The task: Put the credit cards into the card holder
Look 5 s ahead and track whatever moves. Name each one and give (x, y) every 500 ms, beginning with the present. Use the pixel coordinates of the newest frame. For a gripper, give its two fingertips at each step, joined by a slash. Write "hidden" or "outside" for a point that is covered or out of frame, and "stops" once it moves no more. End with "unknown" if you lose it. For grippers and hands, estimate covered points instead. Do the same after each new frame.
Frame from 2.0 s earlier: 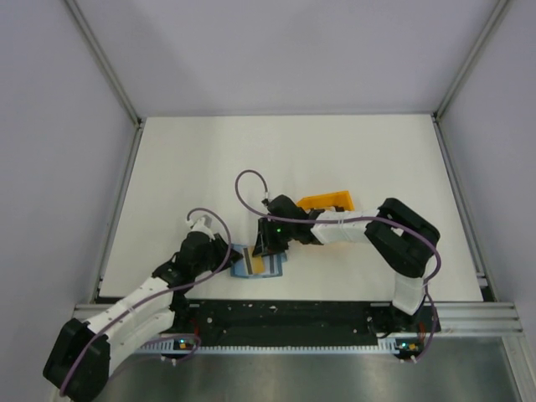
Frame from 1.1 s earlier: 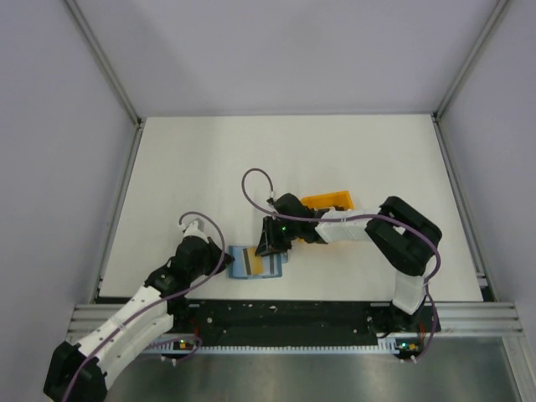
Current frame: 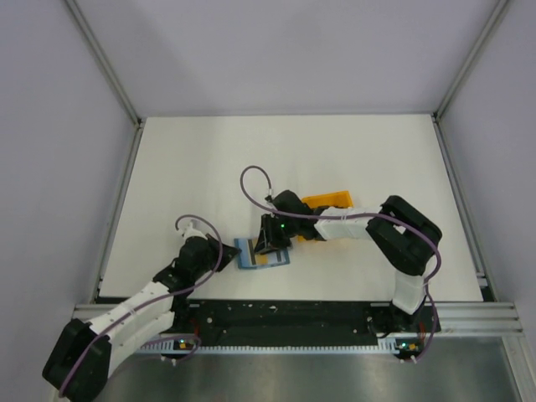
robot's right gripper: (255, 252)/(260, 252) (263, 245)/(269, 246) (255, 250)/(261, 250) (252, 251)/(258, 252) (251, 252)/(257, 252) (248, 252)/(254, 252) (250, 250)/(256, 251) (248, 251)/(255, 252) (250, 251)/(257, 252) (250, 246)/(257, 245) (251, 252)/(257, 251)

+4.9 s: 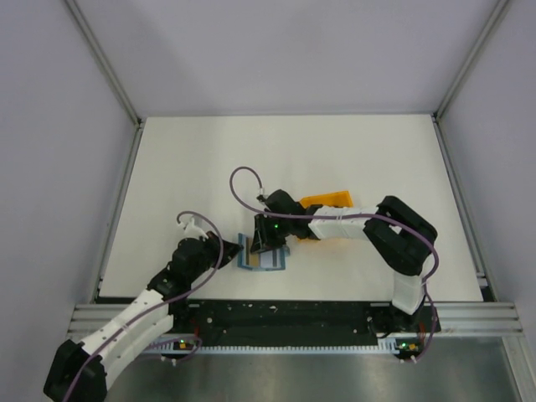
robot's left gripper: (241, 246)/(241, 246) (244, 246)/(246, 246) (248, 249)/(248, 249) (247, 249)/(247, 249) (250, 256)/(252, 256) (253, 254)/(255, 254) (255, 254)/(255, 254) (255, 254)/(255, 254) (250, 251)/(250, 251) stops
robot's right gripper: (251, 251)/(256, 251) (255, 251)/(262, 250) (260, 248)/(266, 248) (260, 248)/(267, 247) (260, 248)/(267, 247) (260, 247)/(267, 247) (260, 246)/(267, 246) (260, 246)/(267, 246) (258, 244)/(265, 244) (254, 241)/(263, 239) (254, 241)/(263, 238)

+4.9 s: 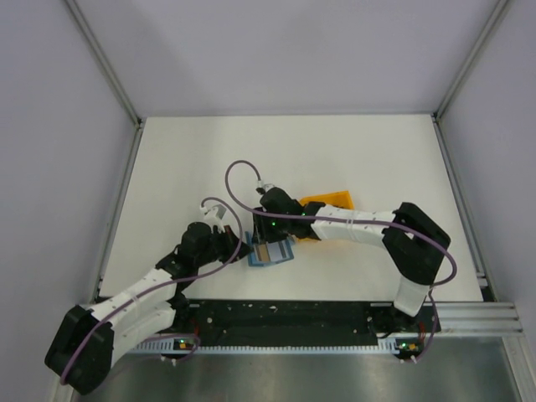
gold credit card: (262, 250) (265, 249) (275, 247) (274, 243) (273, 239) stops
robot's right gripper: (254, 241)/(263, 238) (257, 241)/(266, 238) (267, 234)/(276, 231) (282, 221)/(292, 219) (310, 210)/(320, 211) (308, 215)/(318, 215) (310, 211)/(321, 212) (314, 208)/(325, 208) (315, 212)/(324, 212) (305, 215)/(311, 215) (290, 219)/(295, 219)

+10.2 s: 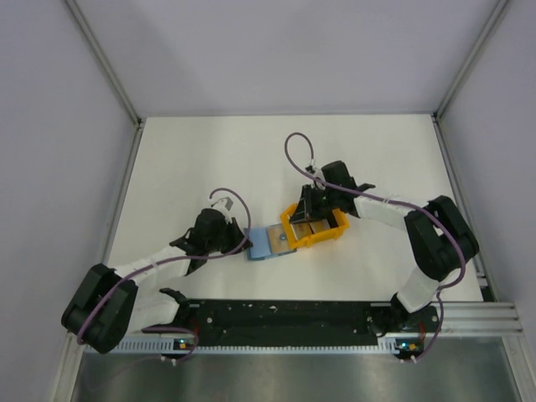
silver credit card: (301, 225) (302, 225) (303, 224) (304, 226) (307, 224) (310, 218) (283, 237) (277, 239) (276, 239) (274, 240) (271, 240)
robot's right gripper: (290, 221)/(291, 222) (294, 218)/(295, 218) (304, 211)/(304, 211) (304, 222)/(304, 222) (304, 225)/(304, 225) (313, 206)/(313, 206) (281, 228)/(281, 228) (277, 232)/(277, 232) (277, 230)/(277, 230) (272, 233)/(272, 233) (272, 233)/(272, 233)

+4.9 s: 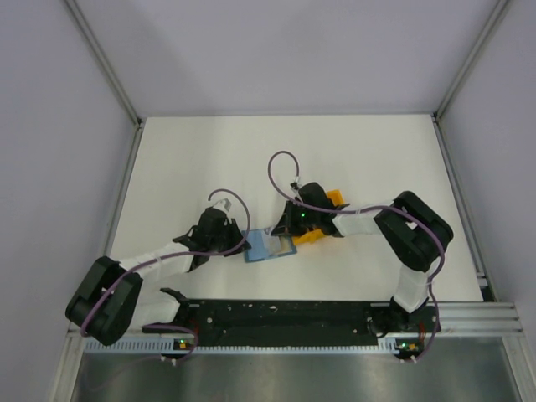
blue card holder: (270, 245) (270, 245) (269, 245) (269, 246) (268, 247) (267, 249) (264, 250) stops
gold credit card: (280, 243) (280, 243) (280, 243) (281, 245) (281, 246) (279, 247) (276, 248) (274, 248) (273, 247) (266, 248) (265, 248)
silver credit card: (271, 240) (270, 241) (269, 242) (269, 244) (266, 246) (259, 247) (253, 249) (251, 249) (250, 247) (247, 247) (252, 248)
robot's left gripper: (247, 247)/(249, 246) (248, 246)/(249, 246) (248, 246)/(249, 246) (247, 248)/(248, 247) (245, 249)/(246, 248) (244, 250)/(247, 249) (242, 250)/(247, 249) (242, 250)/(245, 249) (239, 246)/(239, 246) (234, 236)/(236, 236) (245, 239)/(252, 238)
robot's right gripper: (273, 233)/(273, 233) (272, 232)/(272, 232) (270, 234)/(270, 234) (265, 240)/(270, 241) (267, 243)/(274, 242) (260, 247)/(267, 247) (253, 249)/(260, 249) (251, 250)/(258, 250) (255, 234)/(262, 233) (270, 238)/(278, 238) (272, 241)/(280, 240)

